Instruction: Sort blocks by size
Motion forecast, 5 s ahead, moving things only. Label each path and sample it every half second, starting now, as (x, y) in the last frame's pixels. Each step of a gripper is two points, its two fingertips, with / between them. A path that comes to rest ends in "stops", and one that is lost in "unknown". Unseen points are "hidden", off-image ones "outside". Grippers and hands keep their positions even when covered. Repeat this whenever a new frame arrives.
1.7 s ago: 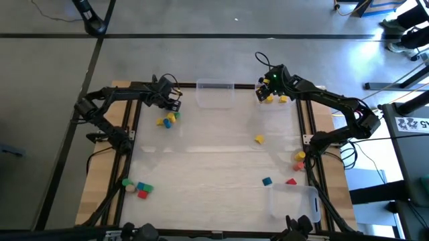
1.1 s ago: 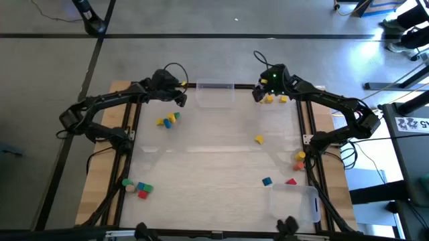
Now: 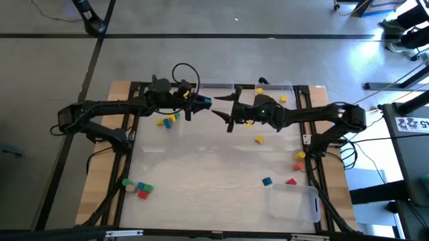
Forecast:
teal cube: (207, 101) hidden hidden hidden (219, 104) hidden hidden hidden hidden hidden hidden
robot's left gripper: (211, 100)/(211, 104) (211, 100)/(212, 104) (212, 101)/(212, 105) (211, 100)/(211, 106) (195, 93)/(198, 100) (177, 94)/(183, 100) (177, 95)/(183, 101) (177, 95)/(183, 101) (178, 96)/(184, 102) (184, 106)/(188, 115) (186, 123)/(187, 133)
robot's right gripper: (212, 109)/(214, 97) (205, 109)/(208, 97) (199, 106)/(201, 98) (199, 108)/(200, 102) (205, 109)/(206, 102) (230, 94)/(232, 88) (259, 86)/(263, 82) (266, 89)/(271, 86) (267, 89)/(274, 85) (254, 97)/(262, 90) (235, 118)/(240, 107)

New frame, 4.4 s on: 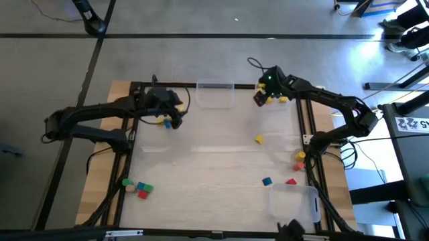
green cube: (148, 188) (148, 188) (148, 188) (148, 188) (148, 188) (157, 182) hidden hidden hidden hidden hidden
robot's left gripper: (183, 104)/(187, 112) (187, 119)/(189, 128) (169, 150)/(169, 159) (157, 175)/(156, 183) (147, 190)/(147, 190) (155, 188)/(155, 189) (177, 161)/(177, 161) (179, 162)/(178, 168) (178, 160)/(175, 170) (179, 162)/(176, 169) (182, 164)/(180, 169)
robot's right gripper: (257, 95)/(265, 88) (236, 116)/(242, 105) (231, 118)/(236, 107) (233, 122)/(239, 112) stops

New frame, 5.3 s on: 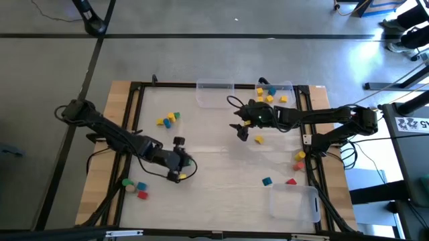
green cube: (188, 162) (208, 147) (210, 144) (209, 146) (210, 145) (211, 144) (212, 144) (213, 143) (221, 129) (239, 102) hidden
robot's left gripper: (192, 157)/(191, 163) (209, 145)/(209, 151) (212, 142)/(211, 148) (212, 141)/(211, 148) (212, 142)/(211, 149) (214, 142)/(213, 148) (214, 142)/(214, 148) (213, 141)/(213, 150) (200, 136)/(201, 148) (189, 133)/(191, 143) (189, 132)/(191, 142)
robot's right gripper: (230, 125)/(234, 114) (223, 133)/(224, 123) (215, 141)/(214, 132) (211, 146)/(209, 137) (215, 146)/(211, 137) (212, 148)/(207, 138) (210, 149)/(207, 142) (210, 148)/(207, 142) (216, 131)/(215, 125) (242, 98)/(245, 94) (266, 87)/(271, 85)

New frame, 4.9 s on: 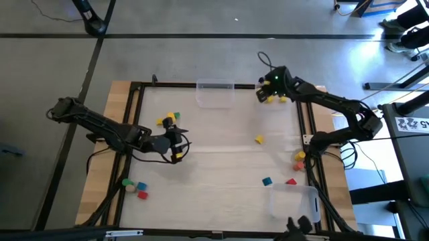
blue cube: (141, 186) (141, 186) (141, 186) (141, 186) hidden hidden hidden hidden hidden hidden (184, 162)
robot's left gripper: (189, 132)/(191, 142) (189, 132)/(191, 142) (188, 132)/(191, 142) (182, 149)/(182, 159) (157, 169)/(156, 179) (144, 174)/(144, 185) (151, 171)/(151, 181) (170, 153)/(173, 162) (163, 165)/(163, 175) (167, 169)/(166, 176) (186, 160)/(186, 165)
robot's right gripper: (262, 87)/(267, 85) (268, 88)/(275, 85) (251, 101)/(257, 95) (234, 124)/(237, 115) (234, 128)/(237, 119) (234, 129)/(237, 120) (234, 130)/(237, 120) (234, 130)/(237, 121) (234, 131)/(237, 122) (234, 132)/(237, 122) (227, 134)/(228, 124)

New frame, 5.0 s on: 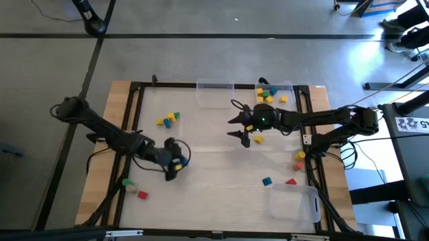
blue cube: (184, 162) (192, 148) (199, 135) (202, 128) (202, 127) (204, 128) hidden hidden hidden hidden (278, 106)
robot's left gripper: (186, 160)/(186, 165) (202, 133)/(203, 138) (204, 128)/(205, 132) (204, 128)/(205, 132) (204, 124)/(205, 130) (195, 124)/(197, 133) (189, 131)/(191, 140) stops
robot's right gripper: (227, 134)/(228, 124) (220, 136)/(220, 124) (206, 136)/(207, 124) (198, 134)/(199, 123) (198, 132)/(199, 125) (206, 128)/(207, 121) (235, 103)/(238, 98) (261, 93)/(264, 88) (270, 93)/(274, 89) (268, 101)/(275, 94) (277, 138)/(286, 131)

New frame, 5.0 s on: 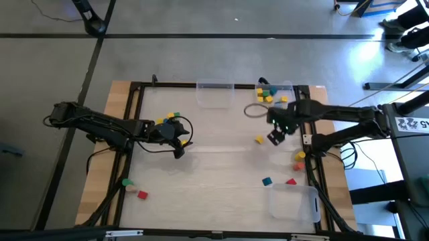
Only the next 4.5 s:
robot's right gripper: (277, 138)/(286, 131) (287, 162)/(298, 158) (289, 174)/(301, 170) (286, 180)/(297, 176) (286, 182)/(297, 178) (287, 185)/(297, 181) (286, 186)/(296, 181) (288, 186)/(293, 183) (275, 167)/(279, 163) (261, 121)/(265, 117)

